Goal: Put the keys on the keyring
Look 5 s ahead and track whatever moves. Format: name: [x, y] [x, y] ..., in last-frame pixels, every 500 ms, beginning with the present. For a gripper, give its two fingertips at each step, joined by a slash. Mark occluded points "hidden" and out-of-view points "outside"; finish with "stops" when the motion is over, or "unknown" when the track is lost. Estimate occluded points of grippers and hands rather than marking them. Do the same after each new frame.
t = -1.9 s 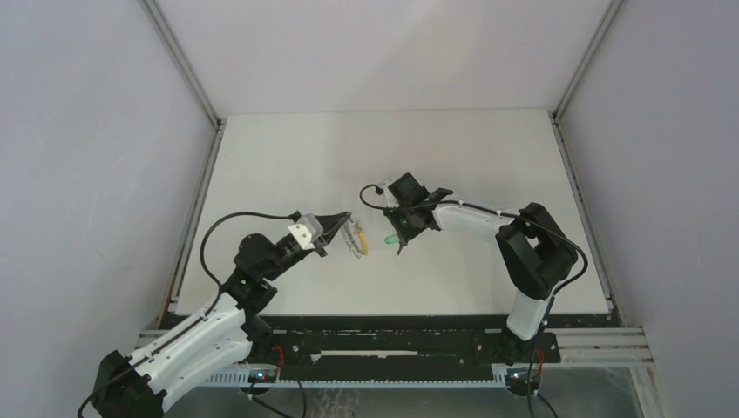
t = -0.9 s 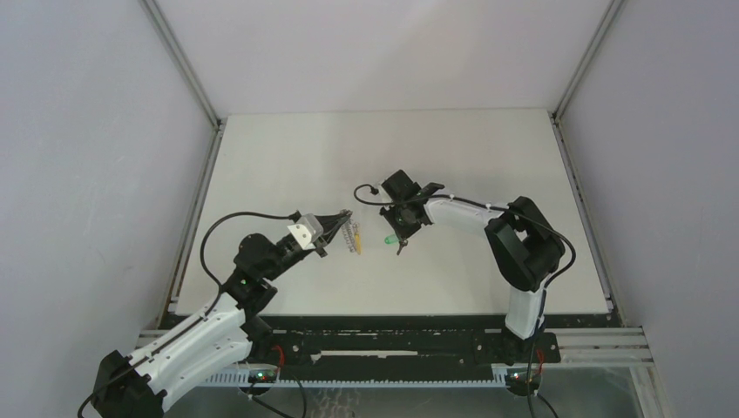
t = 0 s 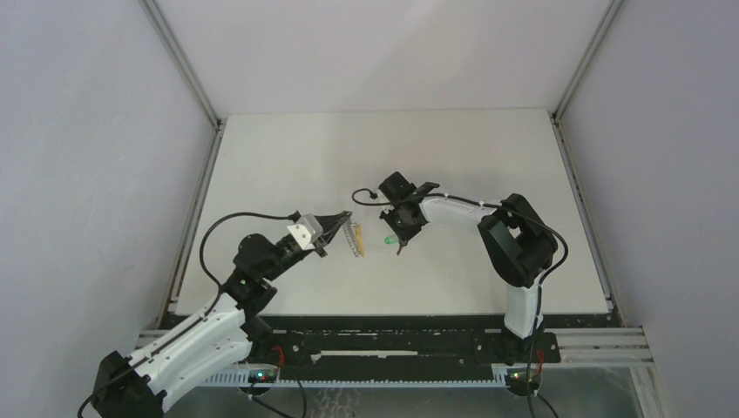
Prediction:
large keyring with yellow grip: [354, 237] [355, 236] [359, 234] [365, 231] [369, 230] [367, 238] stops
key with green tag: [396, 242] [397, 240] [398, 237] [400, 234] [398, 231] [385, 234] [374, 237] [375, 240] stops
robot's left gripper: [349, 214]/[349, 214] [349, 213]/[349, 213] [347, 215]/[347, 215] [361, 212]/[361, 212] [365, 211]/[365, 211] [362, 223]/[362, 223] [365, 229]/[365, 229] [368, 231]/[368, 231] [367, 225]/[367, 225] [371, 232]/[371, 232] [373, 234]/[373, 234]
robot's right gripper: [402, 241]/[404, 239] [403, 238]/[404, 238] [410, 222]/[411, 221] [406, 218]/[406, 218] [400, 227]/[400, 227] [381, 234]/[381, 233] stops

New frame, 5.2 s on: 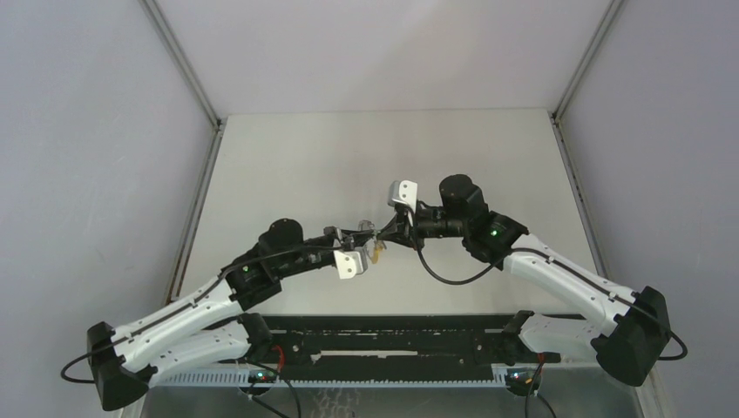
large keyring with yellow grip: [371, 241] [372, 245] [371, 247] [378, 257] [384, 268] [377, 262] [364, 254] [363, 251] [367, 255] [371, 256] [376, 252]
key with green tag: [380, 242] [381, 243] [379, 244] [380, 238] [391, 230] [408, 237] [414, 250] [411, 242] stops
robot's left gripper: [374, 234]/[374, 234] [376, 234]/[376, 234] [375, 236]/[375, 236] [382, 244]/[382, 244] [384, 243]/[384, 243] [372, 243]/[372, 243] [360, 233]/[360, 233] [359, 232]/[359, 232] [361, 234]/[361, 234] [367, 231]/[367, 231] [373, 232]/[373, 232]
robot's right gripper: [377, 235]/[377, 235] [380, 235]/[380, 235] [375, 233]/[375, 232] [383, 223]/[383, 222] [391, 218]/[392, 218] [411, 236]/[411, 236] [416, 246]/[416, 246] [409, 239]/[412, 236] [398, 219]/[407, 206] [390, 235]/[392, 220] [383, 235]/[383, 225]

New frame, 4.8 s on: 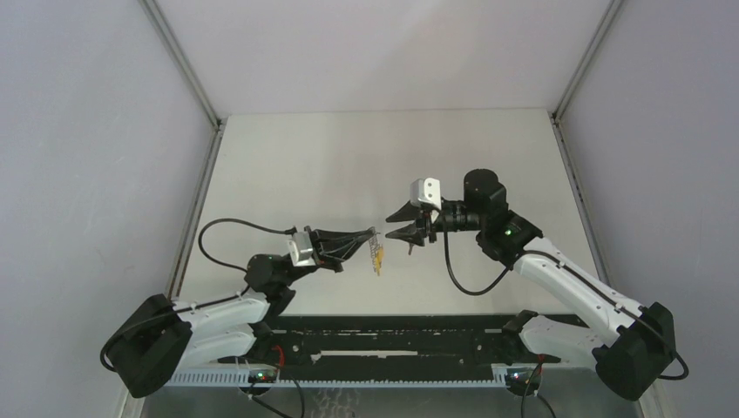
robot's left gripper: [372, 231]/[372, 231] [374, 233]/[374, 233] [375, 234]/[375, 234] [374, 233]/[374, 233] [374, 232]/[374, 232] [374, 233]/[374, 233] [375, 235]/[375, 235] [375, 236]/[375, 236] [375, 236]/[375, 236] [368, 227]/[372, 238] [370, 236]/[374, 246]
robot's right gripper: [385, 233]/[386, 220] [380, 240]/[379, 232] [379, 242]/[378, 234] [384, 237]/[383, 232] [380, 243]/[380, 239] [380, 245]/[379, 236] [379, 244]/[378, 237] [378, 241]/[377, 238] [377, 240]/[377, 240] [388, 230]/[388, 230] [392, 235]/[393, 234]

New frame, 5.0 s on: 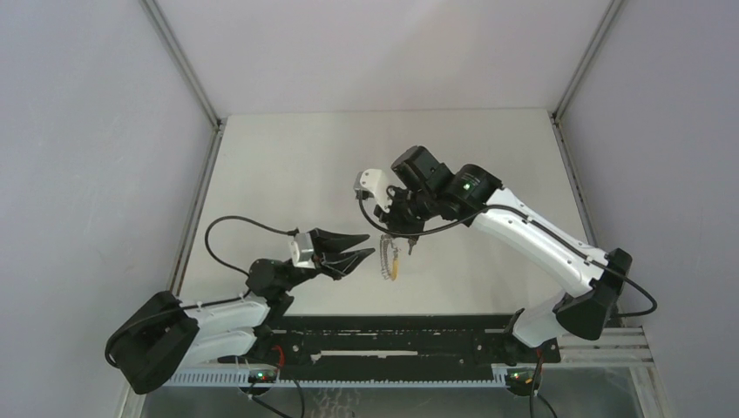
robot's left gripper: [369, 235]/[373, 246] [375, 232]/[379, 243] [380, 221]/[385, 231] [367, 222]/[372, 235] [384, 238]/[385, 249] [390, 237]/[391, 244] [393, 243]/[393, 243] [388, 235]/[388, 235] [385, 242]/[385, 242] [383, 241]/[383, 241] [379, 226]/[379, 226]
robot's right gripper: [392, 233]/[392, 232] [390, 240]/[390, 240] [389, 243]/[389, 243] [397, 237]/[397, 237] [395, 239]/[395, 238] [392, 241]/[392, 240] [393, 242]/[393, 241] [404, 240]/[406, 228] [403, 233]/[406, 222] [389, 232]/[392, 220] [387, 227]/[391, 217]

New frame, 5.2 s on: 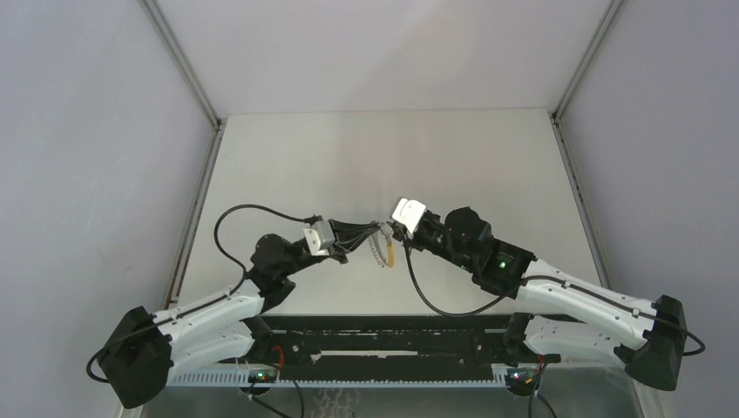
large keyring with yellow grip: [382, 245] [378, 248] [369, 246] [364, 241] [366, 243] [363, 240] [364, 239] [365, 242] [366, 243] [369, 249] [372, 253]
key with green tag: [411, 242] [411, 242] [411, 242] [411, 242] [411, 242] [411, 242] [411, 242] [411, 242] [411, 239] [409, 234] [389, 239]
robot's left gripper: [379, 225]/[379, 225] [375, 222]/[375, 222] [362, 225]/[362, 225] [359, 224]/[359, 224] [359, 223]/[359, 223] [359, 223]/[359, 223] [359, 224]/[359, 224] [359, 224]/[359, 224] [359, 224]/[359, 224] [365, 231]/[365, 231] [369, 238]/[369, 238]
robot's right gripper: [387, 221]/[393, 211] [405, 215]/[412, 207] [412, 240]/[418, 234] [406, 233]/[412, 229] [407, 240]/[411, 237] [412, 242]/[416, 240] [411, 240]/[414, 237] [412, 240]/[414, 239] [418, 240]/[418, 240] [412, 226]/[413, 226] [392, 244]/[392, 244]

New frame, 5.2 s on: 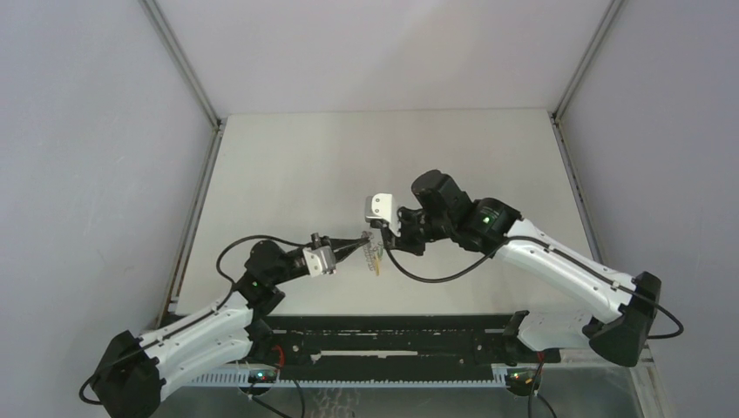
large keyring with yellow grip: [373, 253] [372, 258] [373, 260] [371, 259] [378, 263] [375, 257] [376, 263] stops
key with green tag: [381, 241] [379, 246] [378, 246] [377, 244] [384, 241] [389, 259] [381, 251] stops

